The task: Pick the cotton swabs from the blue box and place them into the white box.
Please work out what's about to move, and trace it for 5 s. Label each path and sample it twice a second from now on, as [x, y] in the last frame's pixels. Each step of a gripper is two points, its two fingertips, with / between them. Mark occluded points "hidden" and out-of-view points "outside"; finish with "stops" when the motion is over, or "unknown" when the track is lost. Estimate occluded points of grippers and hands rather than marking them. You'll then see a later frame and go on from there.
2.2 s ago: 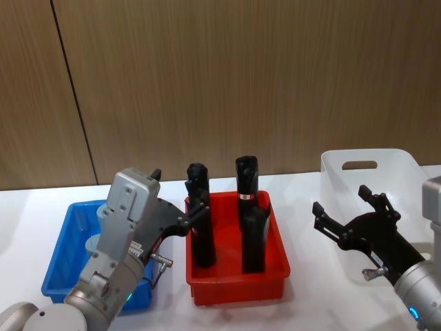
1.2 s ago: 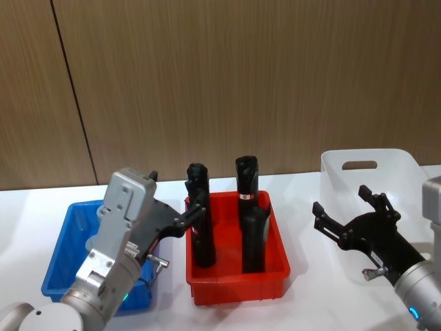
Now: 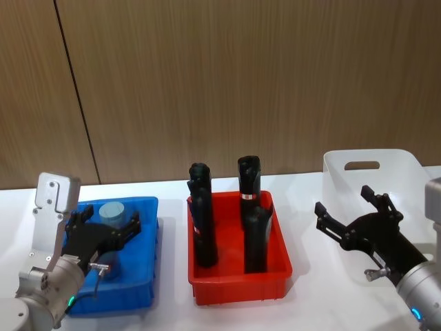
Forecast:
cotton swab jar with blue lid: [103, 257] [103, 257] [103, 257] [103, 257] [105, 257] [108, 255] [113, 235] [123, 219] [140, 208] [165, 209] [191, 212]
robot's left gripper: [90, 213]/[132, 220] [84, 228]/[125, 231] [80, 238]/[120, 240] [81, 244]/[119, 245] [89, 245]/[120, 245] [94, 244]/[119, 245] [100, 225]/[125, 229] [112, 203]/[136, 212] [129, 190]/[150, 204] [156, 185]/[173, 203] [195, 188]/[208, 210]

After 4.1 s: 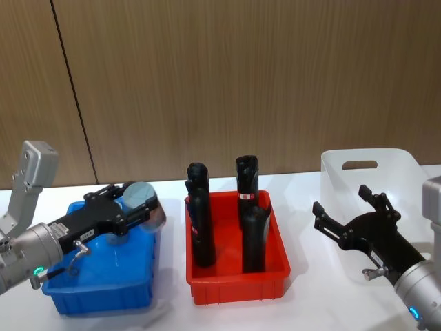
cotton swab jar with blue lid: [144, 206] [170, 209] [196, 213] [223, 216] stops
robot's left gripper: [133, 189]/[153, 203] [164, 185]/[180, 204] [200, 190]/[213, 212] [211, 192]/[223, 215] [214, 193]/[226, 216] stops
robot's right gripper: [317, 204]/[361, 188] [317, 204]/[361, 188] [317, 204]/[361, 188] [317, 204]/[361, 188] [307, 210]/[350, 191] [286, 224]/[323, 198] [258, 240]/[288, 205] [235, 242]/[262, 204] [226, 240]/[252, 202] [218, 243]/[243, 204] [215, 238]/[233, 211]

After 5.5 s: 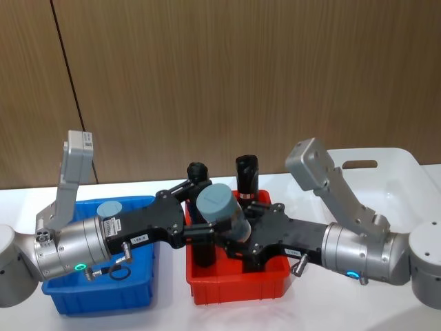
cotton swab jar with blue lid: [223, 213] [257, 199] [290, 186] [340, 175] [372, 174] [373, 217] [372, 226] [371, 226] [371, 226] hidden [371, 226]
robot's left gripper: [211, 188]/[229, 223] [211, 188]/[229, 223] [211, 188]/[229, 223] [211, 188]/[229, 223] [211, 188]/[229, 223] [211, 188]/[229, 223] [211, 188]/[229, 223] [211, 189]/[231, 222] [208, 190]/[235, 221] [202, 189]/[233, 218] [192, 186]/[228, 213]
robot's right gripper: [216, 236]/[232, 210] [232, 226]/[250, 202] [276, 206]/[296, 187] [324, 190]/[347, 177] [358, 186]/[382, 179] [362, 193]/[394, 185] [357, 191]/[392, 182] [351, 193]/[388, 183] [336, 199]/[374, 186] [323, 203]/[364, 188] [317, 204]/[361, 188]

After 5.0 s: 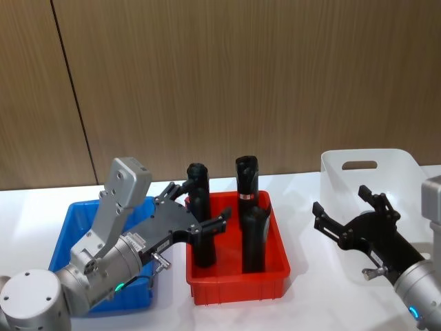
robot's left gripper: [192, 186]/[228, 213] [180, 183]/[219, 207] [164, 178]/[208, 199] [159, 176]/[204, 197] stops
robot's right gripper: [317, 204]/[361, 188] [317, 204]/[361, 188] [317, 204]/[361, 188] [317, 204]/[361, 188] [315, 209]/[358, 193] [304, 219]/[343, 202] [281, 226]/[317, 207] [262, 230]/[296, 210] [247, 229]/[281, 209] [236, 228]/[270, 208] [234, 224]/[260, 209]

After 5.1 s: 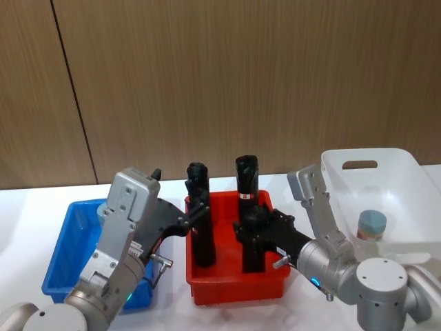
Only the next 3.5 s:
black bag roll: [255, 239] [256, 235] [272, 204] [310, 166] [353, 143] [365, 157] [369, 180] [373, 202]
robot's right gripper: [235, 222]/[258, 210] [239, 214]/[257, 204] [254, 182]/[273, 172] [297, 138]/[318, 130] [340, 115]/[363, 107] [362, 114]/[384, 107] [358, 118]/[394, 107] [356, 118]/[397, 106]

